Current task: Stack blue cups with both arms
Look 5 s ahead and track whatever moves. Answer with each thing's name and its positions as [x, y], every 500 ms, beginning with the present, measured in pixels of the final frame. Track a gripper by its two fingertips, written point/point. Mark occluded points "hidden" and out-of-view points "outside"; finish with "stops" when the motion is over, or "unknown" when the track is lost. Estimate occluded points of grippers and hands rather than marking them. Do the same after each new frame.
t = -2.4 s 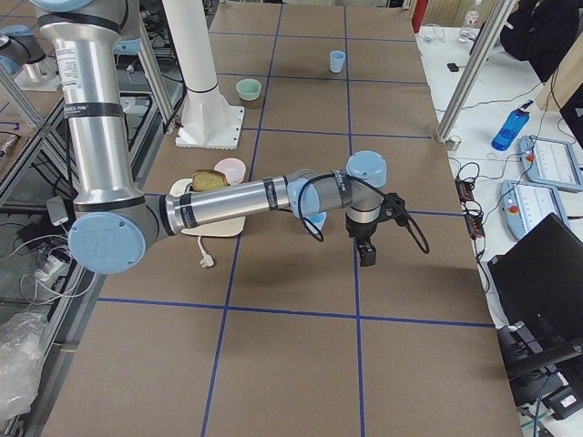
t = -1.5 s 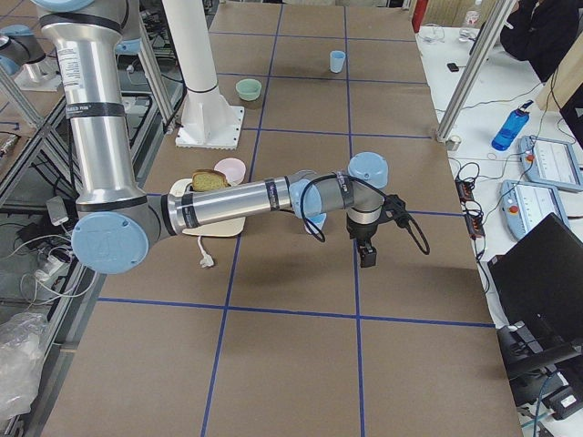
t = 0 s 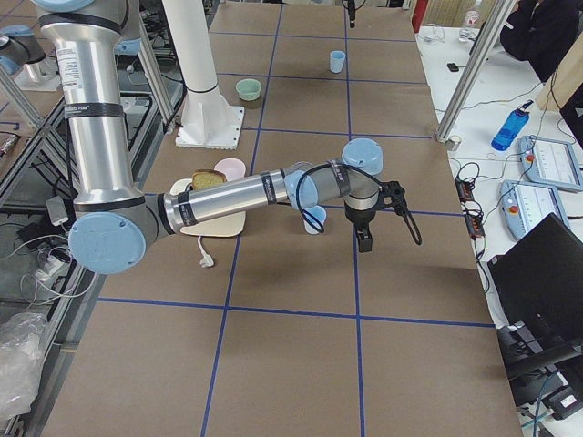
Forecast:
light blue cup: [337, 61] [337, 61] [337, 61] [337, 61] [337, 61] [336, 61] [337, 61] [338, 60] [339, 59] [335, 69] [331, 80]
robot's left gripper: [350, 20]/[351, 27] [344, 38]/[344, 46] [338, 46]/[336, 55] [336, 48]/[335, 56] [336, 51]/[335, 57] [335, 54]/[335, 55] [334, 54]/[334, 55] [334, 53]/[334, 53] [338, 49]/[338, 49] [333, 63]/[333, 63] [327, 75]/[327, 75]
robot's right gripper: [355, 223]/[363, 250] [355, 223]/[361, 250] [355, 223]/[362, 251] [355, 224]/[362, 251] [355, 223]/[362, 250] [356, 223]/[363, 250] [356, 222]/[363, 249] [355, 222]/[360, 250] [345, 216]/[349, 243] [335, 206]/[337, 231] [321, 213]/[324, 237]

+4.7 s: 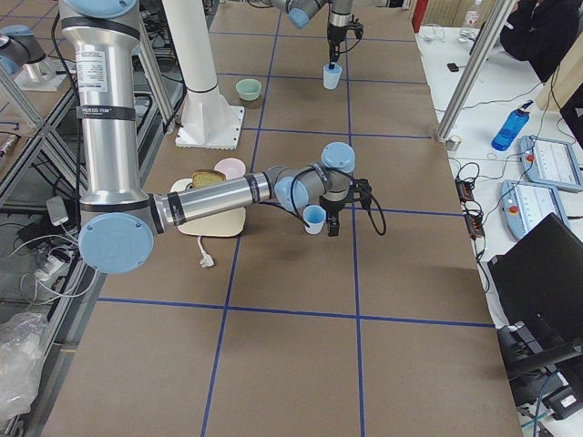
light blue cup: [332, 76] [330, 82] [328, 88] [326, 94] [324, 98] [323, 103] [321, 108] [320, 115] hidden hidden hidden
light blue cup: [314, 219] [314, 219] [314, 219] [314, 219] [317, 213] [320, 206] [327, 193] [337, 173] [338, 168] stops
robot's left gripper: [330, 69]/[330, 69] [324, 79]/[324, 79] [323, 84]/[323, 84] [324, 87]/[324, 87] [324, 87]/[324, 87] [321, 91]/[321, 92] [320, 103]/[320, 103] [318, 109]/[318, 109] [315, 112]/[315, 113] stops
robot's right gripper: [328, 209]/[331, 234] [317, 213]/[320, 236] [311, 213]/[315, 235] [310, 217]/[314, 236] [311, 224]/[312, 229] [314, 220]/[315, 221] [329, 199]/[330, 200] [338, 175]/[338, 176] [339, 171]/[339, 172] stops

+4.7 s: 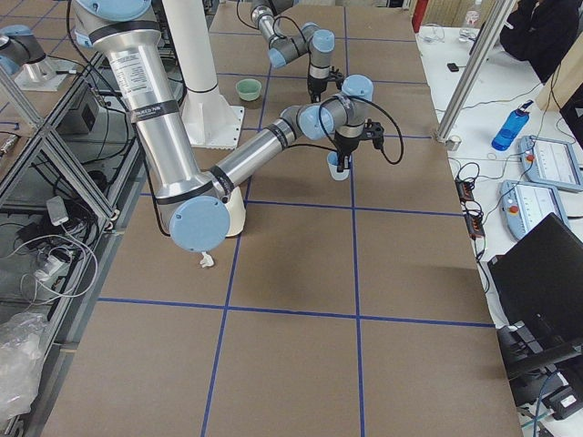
light blue cup: [339, 166] [339, 165] [337, 157] [331, 138] [325, 119] [320, 111] [317, 107] [313, 104] [316, 106] stops
robot's left gripper: [312, 116]/[313, 116] [312, 117]/[312, 117] [314, 109]/[315, 116] [325, 81]/[326, 90] [333, 54]/[331, 62] [335, 42]/[331, 51] stops
robot's right gripper: [339, 171]/[339, 171] [340, 170]/[340, 171] [341, 165]/[341, 166] [338, 147]/[338, 147] [326, 123]/[326, 124] [312, 108]/[311, 109] [309, 108]/[309, 109] [311, 108]/[311, 108] [314, 110]/[314, 111] stops

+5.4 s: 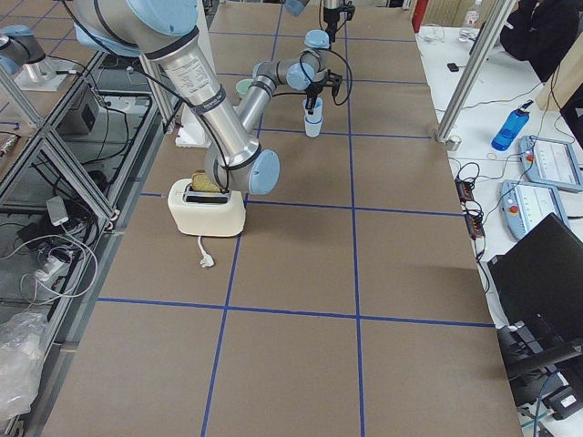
light blue cup: [312, 110] [313, 115] [313, 120] stops
robot's left gripper: [332, 43]/[328, 51] [332, 43]/[328, 51] [332, 43]/[328, 51] [332, 43]/[328, 52] [332, 43]/[328, 51] [337, 35]/[332, 44] [344, 17]/[339, 25] [346, 8]/[342, 17] stops
robot's right gripper: [310, 114]/[310, 114] [310, 115]/[310, 115] [312, 116]/[312, 118] [316, 113]/[313, 126] [329, 109]/[326, 126] [356, 131]/[358, 150] [378, 176]/[385, 198] [389, 212]/[398, 238] [385, 233]/[391, 261] stops

